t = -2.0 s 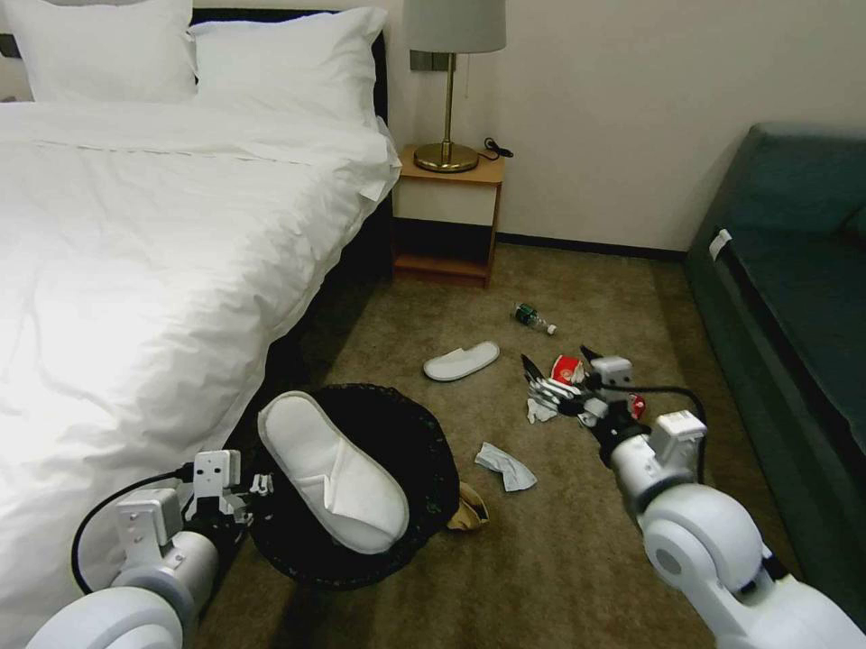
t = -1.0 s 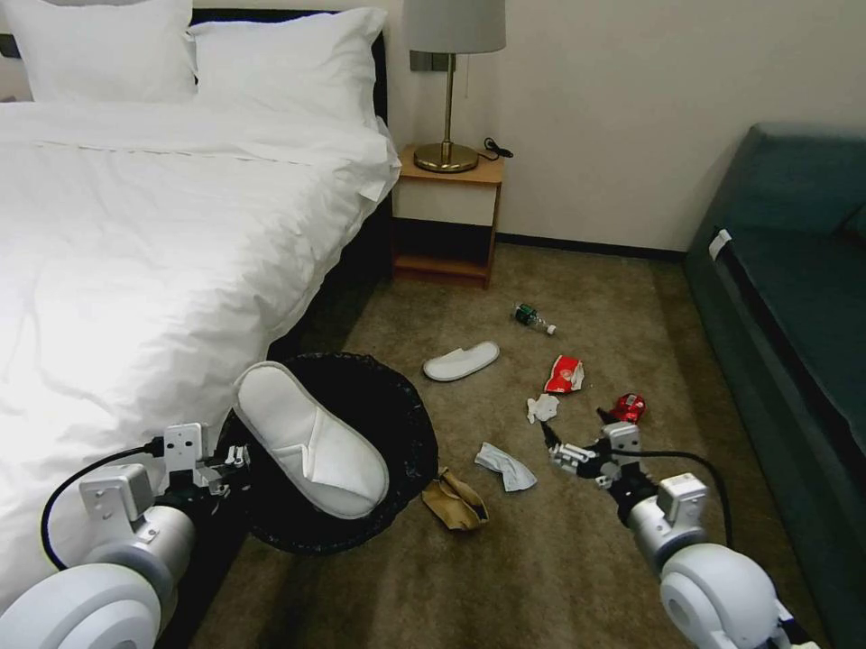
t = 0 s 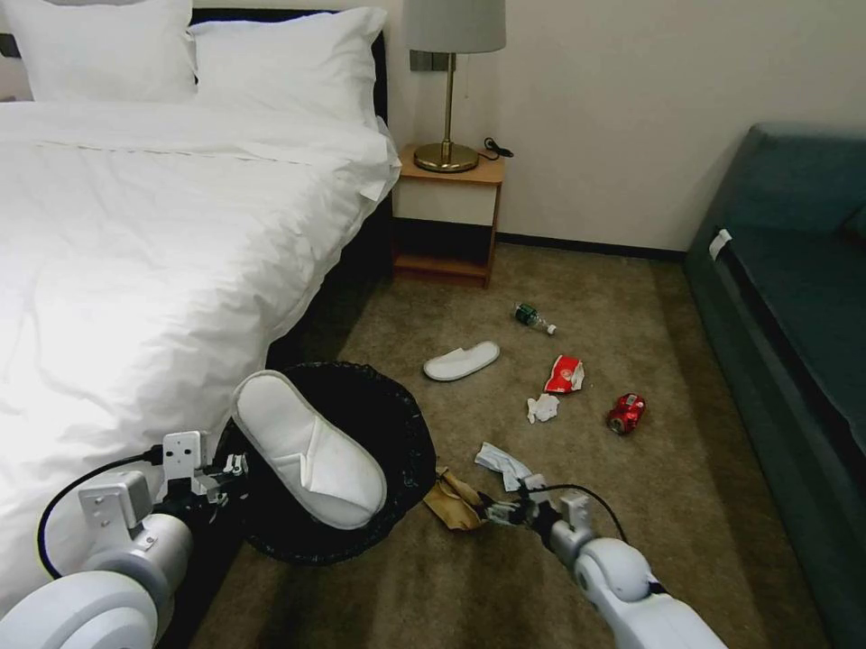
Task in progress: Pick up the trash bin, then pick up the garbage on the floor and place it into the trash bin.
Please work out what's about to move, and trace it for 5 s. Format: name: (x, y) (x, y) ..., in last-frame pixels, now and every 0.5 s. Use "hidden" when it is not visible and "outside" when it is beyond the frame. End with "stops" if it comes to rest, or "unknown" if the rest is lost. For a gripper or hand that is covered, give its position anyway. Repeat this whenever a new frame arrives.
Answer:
black lined trash bin: (326, 462) (327, 469) (329, 473) (330, 470) (333, 466) (336, 465) (343, 467) (369, 469) (385, 471) (384, 468) (382, 464)
white slipper: (310, 450) (310, 457) (313, 461) (315, 458) (318, 453) (320, 453) (325, 454) (348, 455) (365, 457) (362, 456) (354, 460)
brown paper bag: (455, 500) (455, 500) (455, 500) (455, 500) (459, 490) (495, 452) (560, 388) (497, 303) (421, 364) (409, 412) (404, 450)
robot's left gripper: (241, 450) (242, 457) (244, 461) (246, 457) (250, 450) (252, 453) (255, 450) (284, 447) (301, 446) stops
robot's right gripper: (504, 490) (475, 498) (474, 510) (466, 506) (467, 503) (511, 460) (592, 396) (517, 314) (447, 389) (440, 405) (446, 390)

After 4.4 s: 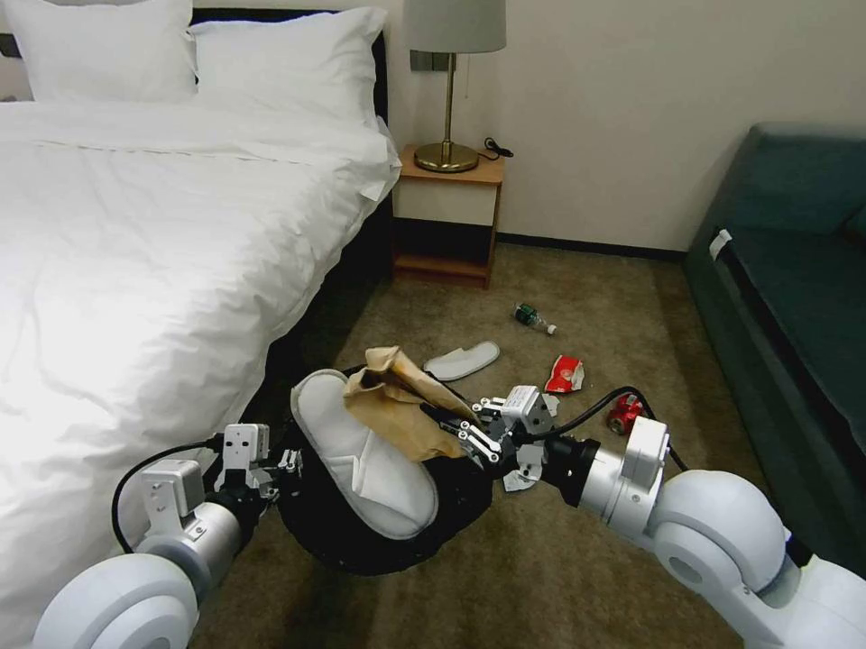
black lined trash bin: (384, 469) (383, 465) (380, 460) (370, 454) (361, 451) stops
white slipper: (364, 456) (356, 459) (348, 462) (336, 456) (329, 454) stops
brown paper bag: (410, 404) (405, 443) (399, 472) (389, 465) (381, 462) stops
light blue face mask: (506, 467) (506, 467) (506, 467) (506, 467) (506, 467) (506, 467) (508, 478) (513, 503) (516, 518) stops
crumpled white tissue: (543, 408) hidden (543, 408) (543, 408) (543, 408) (543, 409) (545, 417) (551, 435) (555, 446) stops
robot's left gripper: (299, 445) (298, 442) (293, 439) (282, 435) (274, 434) stops
robot's right gripper: (440, 409) (444, 390) (485, 345) (570, 332) (645, 359) (681, 387) (662, 381) (654, 385) (592, 420) (542, 485) (509, 502)

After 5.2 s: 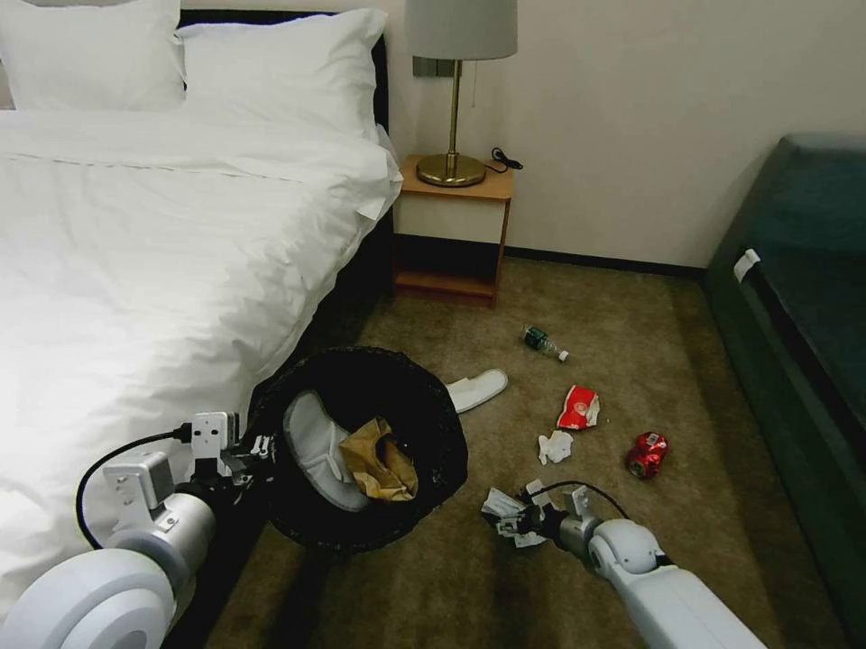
black lined trash bin: (359, 449) (360, 450) (361, 451) (361, 452) (361, 452) (361, 452) (361, 452) (364, 454) (371, 458) (376, 460) (377, 460)
white slipper: (326, 452) (327, 453) (328, 455) (329, 456) (329, 456) (329, 456) (330, 456) (332, 457) (338, 459) (343, 461) (345, 461)
brown paper bag: (379, 461) (379, 462) (380, 463) (380, 464) (380, 464) (380, 464) (381, 465) (383, 466) (387, 470) (391, 474) (393, 475)
light blue face mask: (516, 518) (516, 518) (516, 518) (515, 517) (514, 516) (515, 511) (527, 493) (551, 434) (562, 337) (451, 335) (395, 373)
robot's left gripper: (272, 431) (274, 432) (274, 433) (275, 434) (275, 434) (276, 433) (276, 434) (280, 435) (284, 436) (291, 437) (293, 436)
robot's right gripper: (508, 510) (517, 529) (524, 521) (533, 517) (521, 521) (520, 519) (521, 510) (564, 446) (575, 325) (449, 331) (393, 393)

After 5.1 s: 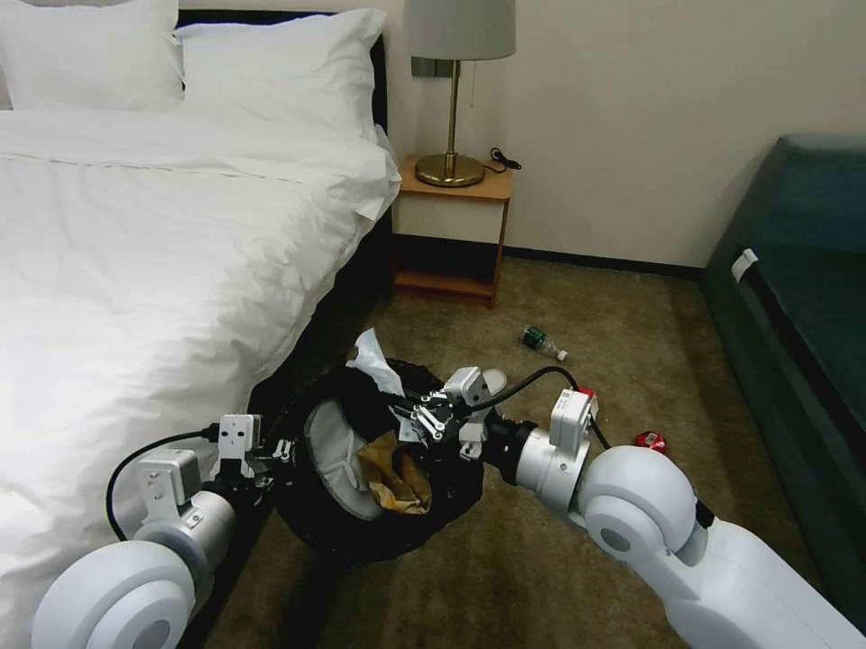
black lined trash bin: (377, 460) (377, 454) (371, 451) (365, 448) (359, 444) (358, 444) (359, 444) (359, 443) (357, 445) stops
white slipper: (345, 461) (344, 457) (338, 453) (332, 449) (327, 445) stops
brown paper bag: (394, 475) (392, 471) (388, 466) (383, 461) (378, 456) (377, 456) (378, 456) (378, 456) stops
light blue face mask: (387, 383) (382, 426) (374, 425) (367, 424) (360, 422) (359, 422) (361, 422) (360, 423) stops
crumpled white tissue: hidden hidden hidden hidden (555, 446) (555, 451) (559, 471) (563, 489) (559, 491) (549, 488) (543, 485)
robot's left gripper: (293, 435) (292, 432) (291, 431) (282, 426) (274, 425) (274, 424) (273, 425) (272, 424) stops
robot's right gripper: (394, 397) (405, 379) (419, 367) (542, 311) (652, 338) (700, 354) (689, 358) (675, 367) (643, 385) (649, 382) (648, 379)

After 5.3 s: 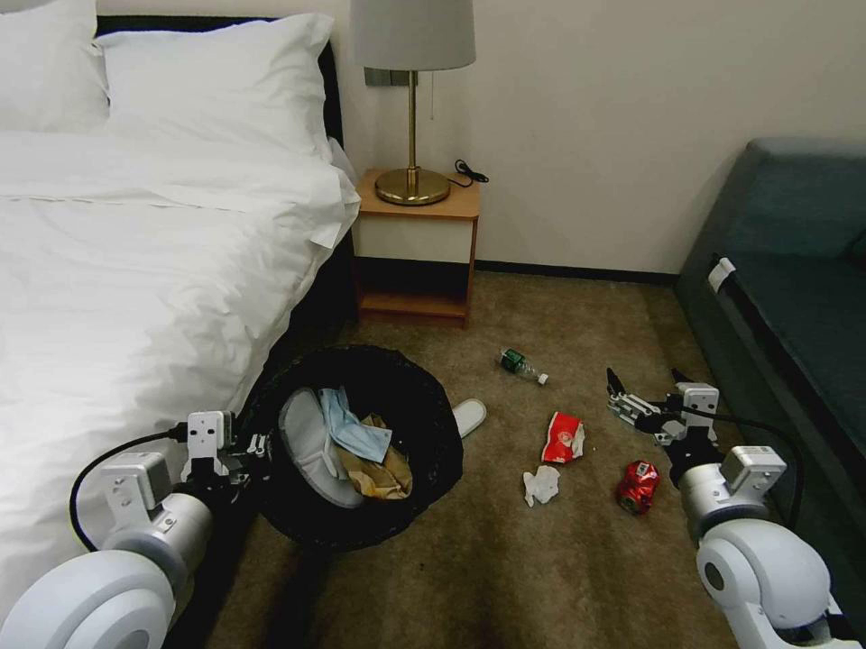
crumpled white tissue: (541, 485) (543, 504) (549, 540) (554, 557) (556, 564) (556, 564) (556, 564) (557, 563) (561, 557) (566, 542) (583, 433)
robot's right gripper: (647, 379) (646, 380) (644, 383) (623, 421) (612, 490) (589, 529) (563, 561) (554, 564) (560, 562) (560, 537) (582, 438)

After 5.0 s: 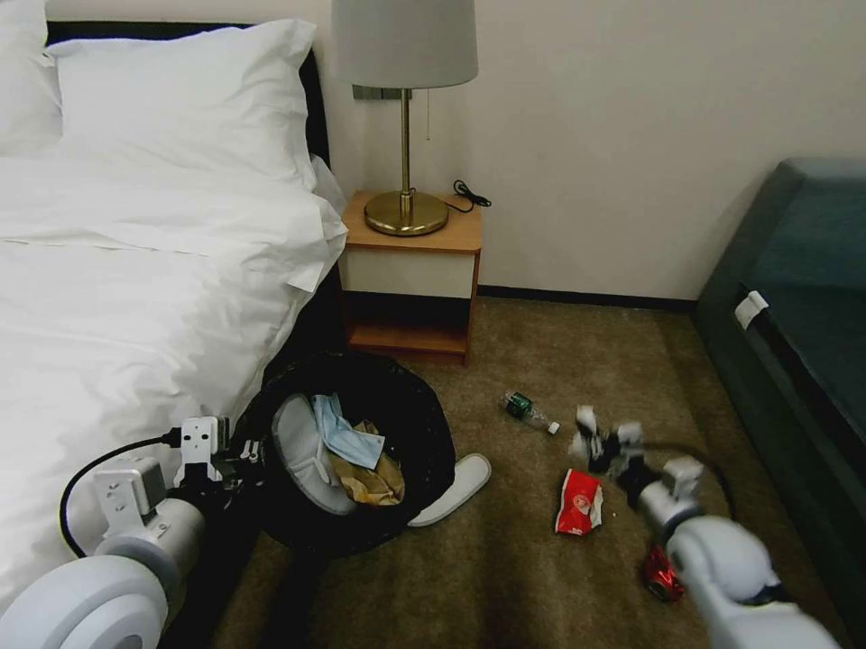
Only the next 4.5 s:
black lined trash bin: (345, 454) (352, 453) (358, 453) (364, 454) (361, 448) (343, 433) (327, 430) (322, 433) stops
white slipper: (314, 454) (321, 453) (325, 452) (330, 452) (326, 446) (310, 434) (296, 433) (292, 436) stops
brown paper bag: (365, 465) (371, 465) (375, 466) (380, 467) (377, 462) (363, 447) (349, 442) (345, 445) stops
light blue face mask: (346, 433) (353, 431) (357, 431) (360, 430) (356, 425) (341, 412) (325, 410) (320, 413) stops
crumpled white tissue: (583, 433) (537, 339) (475, 380) (413, 420) (371, 439) (358, 425) (345, 422) (341, 426) stops
robot's left gripper: (260, 435) (267, 432) (279, 427) (281, 429) (280, 430) (266, 420) (234, 413) (237, 419) stops
robot's right gripper: (582, 438) (529, 333) (414, 377) (393, 414) (406, 391) (442, 327) (634, 311) (722, 442) (724, 535) (671, 522)

